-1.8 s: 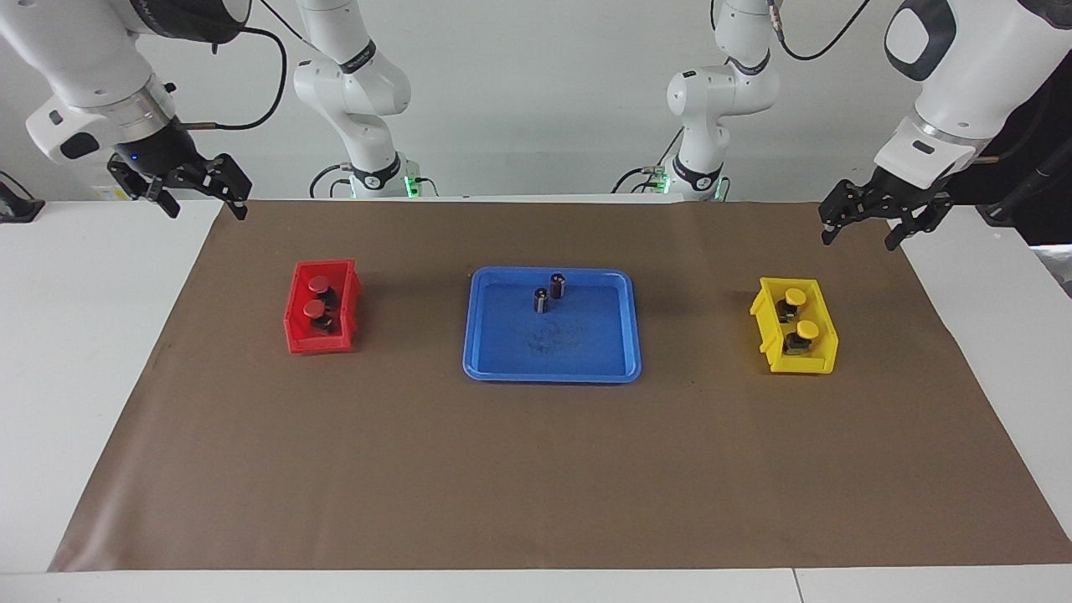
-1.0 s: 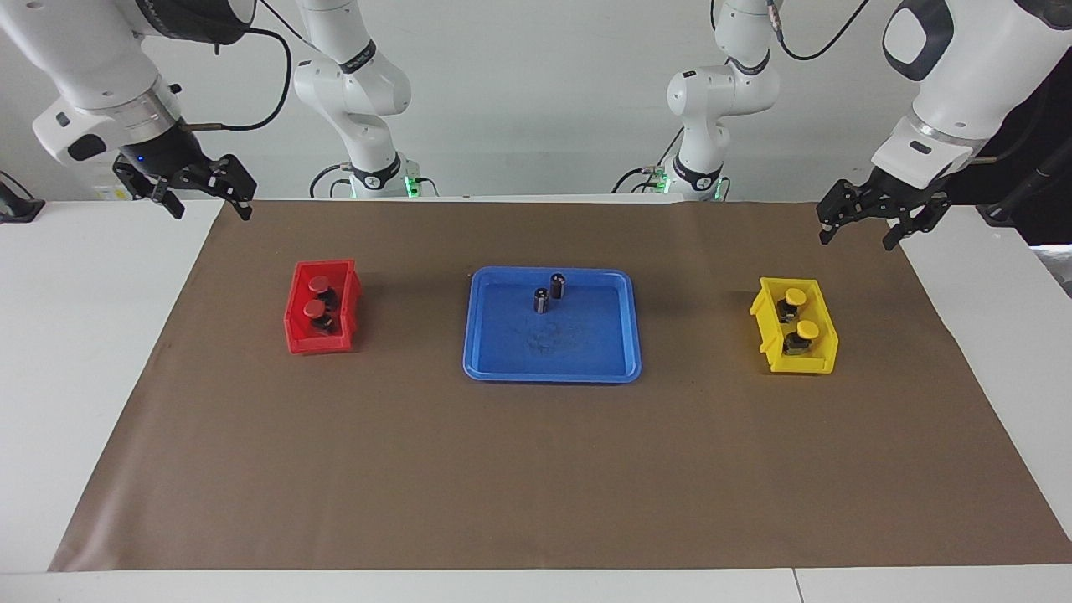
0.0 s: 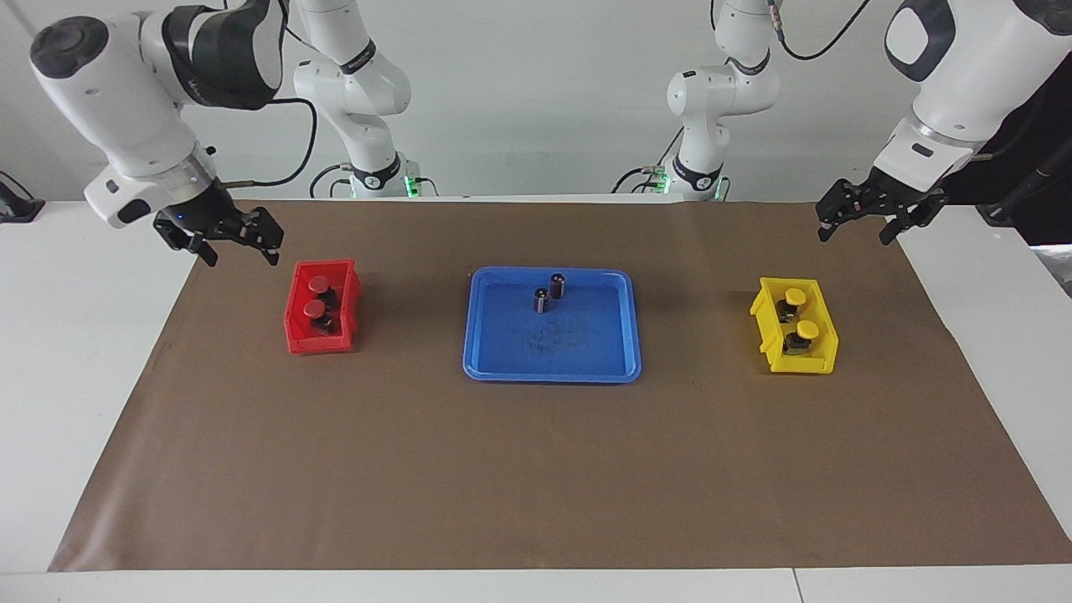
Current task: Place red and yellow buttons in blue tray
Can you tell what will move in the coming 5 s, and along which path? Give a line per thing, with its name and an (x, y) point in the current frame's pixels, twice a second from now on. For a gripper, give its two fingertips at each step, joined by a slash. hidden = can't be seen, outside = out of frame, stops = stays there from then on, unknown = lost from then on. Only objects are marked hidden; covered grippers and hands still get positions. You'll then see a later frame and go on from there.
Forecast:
yellow button: (791, 305) (791, 305) (791, 305) (791, 305) (791, 305) (791, 305) (791, 305) (791, 305) (796, 305) (812, 287) (817, 276)
robot's left gripper: (827, 238)/(884, 240) (825, 257)/(879, 258) (810, 282)/(855, 283) (797, 294)/(835, 294) (790, 297)/(824, 297) (785, 300)/(816, 299) (783, 302)/(813, 302) (782, 303)/(809, 303) (790, 306)/(809, 306) (815, 279)/(835, 278) (815, 272)/(836, 270)
robot's right gripper: (215, 262)/(273, 261) (267, 315)/(307, 314) (286, 325)/(320, 324) (289, 327)/(323, 326) (301, 330)/(334, 327) (292, 326)/(325, 323) (294, 324)/(326, 321) (299, 322)/(329, 318) (302, 319)/(331, 315) stops

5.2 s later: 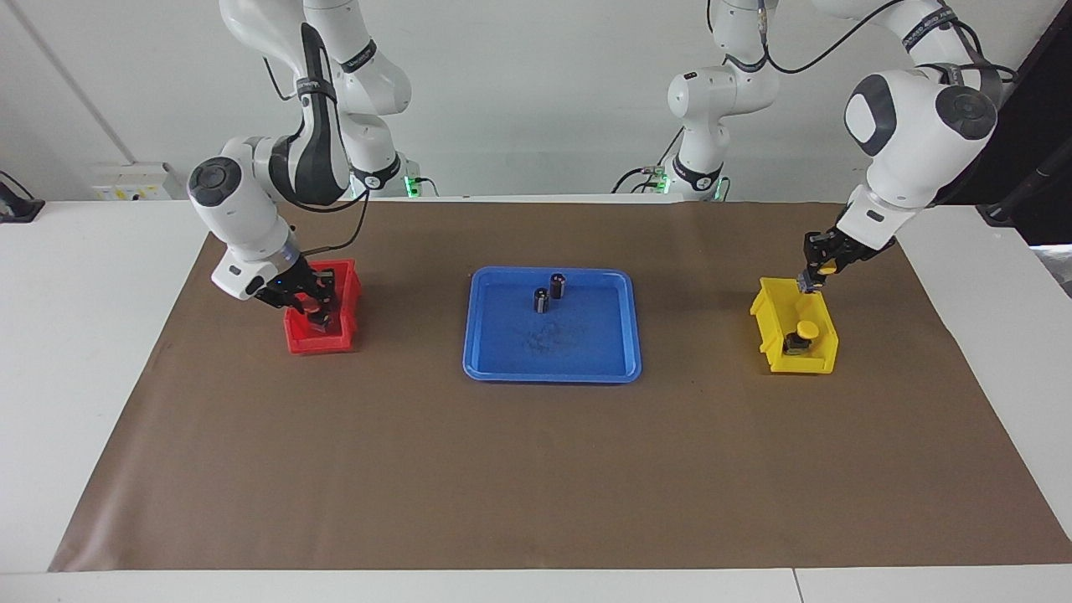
red button: (317, 312) (317, 295) (481, 297) (535, 327) (542, 337) stops
yellow button: (816, 276) (808, 278) (767, 280) (735, 277) (700, 286) (668, 296) (635, 301) (605, 308) (589, 317) (579, 323) (577, 324)
robot's left gripper: (814, 272)/(835, 271) (808, 273)/(830, 271) (764, 276)/(785, 273) (731, 274)/(751, 270) (700, 277)/(719, 273) (657, 299)/(675, 294) (629, 300)/(647, 295) (598, 306)/(616, 301) (579, 313)/(597, 310) (569, 325)/(587, 321) (568, 325)/(586, 322)
robot's right gripper: (303, 311)/(324, 307) (290, 285)/(315, 281) (475, 289)/(499, 291) (533, 322)/(553, 328) (535, 331)/(553, 339) (530, 335)/(550, 343) (517, 330)/(555, 343) (425, 305)/(470, 307) (334, 272)/(377, 265) (289, 280)/(330, 275) (291, 289)/(325, 285)

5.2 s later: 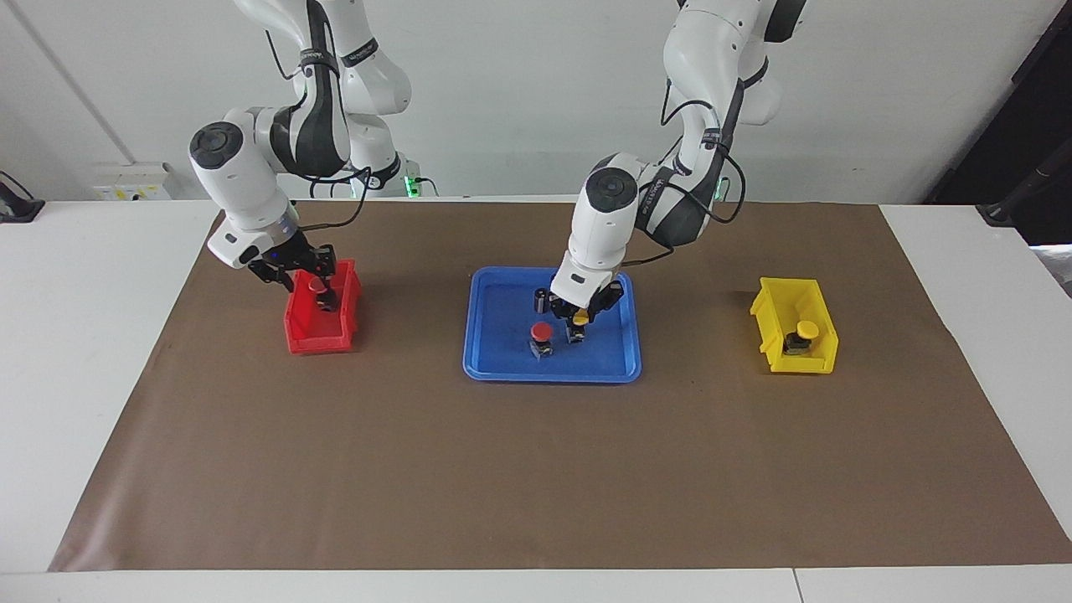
red button: (323, 293) (323, 293) (323, 293) (323, 293) (323, 293) (321, 292) (325, 280) (432, 300) (488, 332) (491, 341) (492, 342)
robot's left gripper: (567, 325)/(586, 322) (565, 326)/(588, 321) (555, 321)/(590, 315) (608, 297)/(654, 287) (739, 288)/(787, 281) (783, 278)/(833, 275) (803, 290)/(850, 287) (806, 304)/(844, 301) (800, 318)/(836, 315) (804, 331)/(837, 328) (801, 336)/(830, 333)
robot's right gripper: (293, 289)/(326, 285) (301, 291)/(332, 288) (303, 290)/(334, 287) (305, 289)/(335, 286) (308, 289)/(334, 286) (310, 289)/(330, 287) (298, 275)/(320, 271) (428, 281)/(451, 280) (479, 326)/(500, 327) (482, 333)/(502, 334) (478, 334)/(513, 335)

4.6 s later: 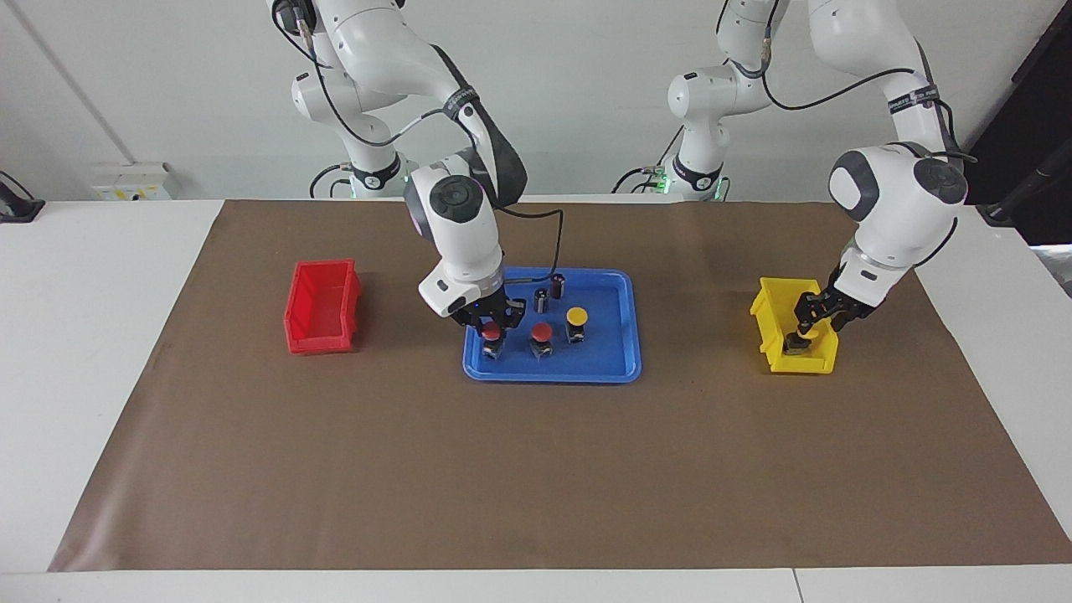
yellow button: (801, 337) (801, 337) (801, 337) (800, 336) (766, 324) (709, 306) (656, 300) (622, 322) (612, 335) stops
robot's left gripper: (804, 333)/(835, 330) (800, 336)/(829, 333) (795, 337)/(823, 334) (799, 339)/(818, 338) (809, 314)/(828, 313) (737, 293)/(758, 288) (644, 298)/(663, 291) (610, 323)/(629, 317) (606, 339)/(624, 333) stops
robot's right gripper: (482, 334)/(502, 335) (472, 333)/(516, 335) (386, 295)/(440, 304) (250, 222)/(310, 230) (194, 206)/(256, 212) (201, 216)/(261, 222) stops

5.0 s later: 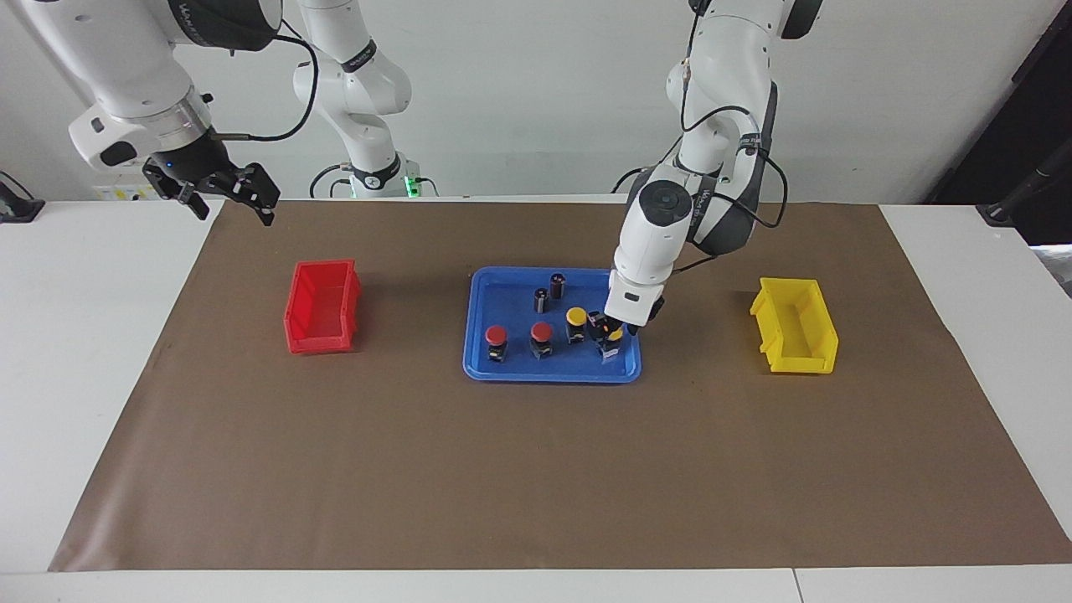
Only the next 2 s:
robot's left gripper: (601, 346)/(628, 335) (609, 328)/(651, 313) (683, 295)/(731, 285) (781, 270)/(832, 263) (808, 262)/(859, 255)

